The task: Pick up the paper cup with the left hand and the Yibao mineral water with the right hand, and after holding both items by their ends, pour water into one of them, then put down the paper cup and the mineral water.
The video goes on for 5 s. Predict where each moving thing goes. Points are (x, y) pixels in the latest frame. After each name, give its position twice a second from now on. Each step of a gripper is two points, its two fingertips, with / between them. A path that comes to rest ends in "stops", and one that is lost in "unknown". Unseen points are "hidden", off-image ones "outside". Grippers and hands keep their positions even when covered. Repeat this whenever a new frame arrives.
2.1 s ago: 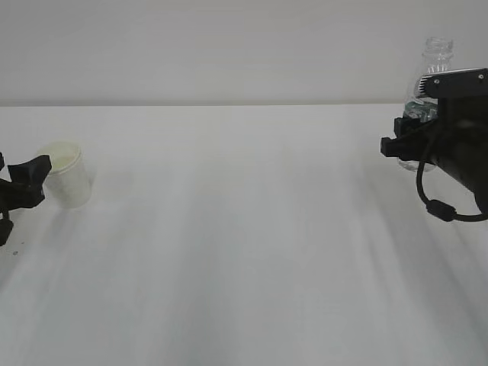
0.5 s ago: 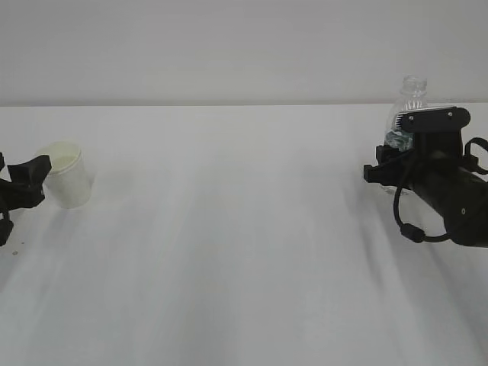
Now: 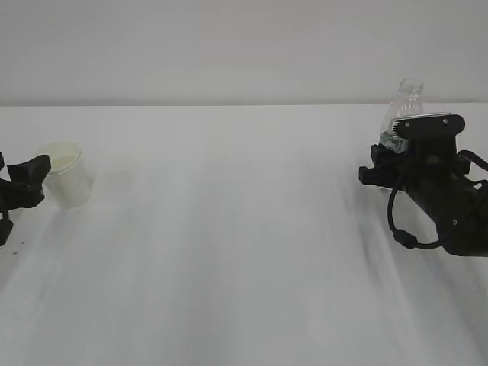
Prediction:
clear water bottle with green label: (399, 140) (395, 140) (393, 147) (390, 148) (388, 148) (387, 151) stops
robot's right gripper: (374, 153)/(403, 149) (369, 150)/(397, 146) (367, 157)/(395, 154) (366, 158)/(394, 154) (364, 158)/(392, 154) (359, 158)/(394, 153) (358, 158)/(395, 153) (358, 160)/(395, 156) (362, 159)/(400, 155) (363, 171)/(400, 168) (368, 165)/(407, 162)

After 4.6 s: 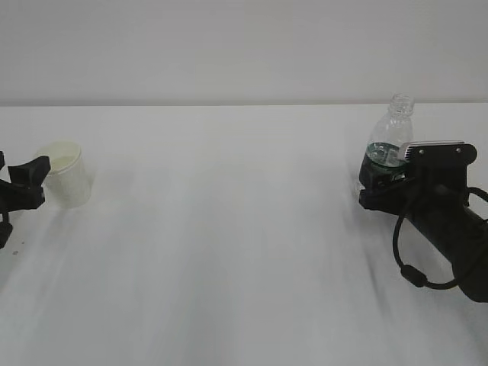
robot's left gripper: (12, 156)/(48, 160) (12, 156)/(48, 160) (7, 149)/(44, 153) outside/(34, 136) outside/(18, 120) outside/(5, 111) outside outside outside outside outside
robot's right gripper: (364, 173)/(401, 170) (369, 167)/(408, 165) (379, 169)/(419, 166) (385, 156)/(428, 152) (391, 144)/(435, 140) (397, 139)/(443, 133) (407, 126)/(455, 119) (418, 118)/(468, 110) (428, 119)/(479, 111) (439, 115)/outside (449, 117)/outside

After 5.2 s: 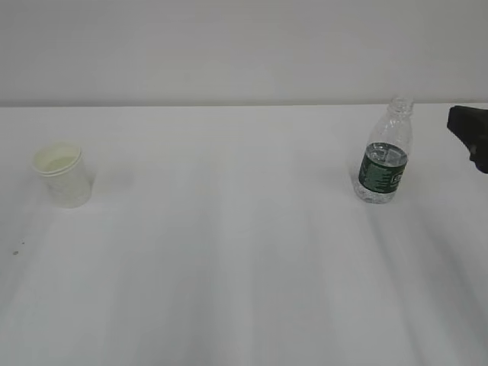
robot's right gripper: (452, 119)/outside (468, 122)/outside (486, 129)/outside outside outside outside outside outside outside outside outside

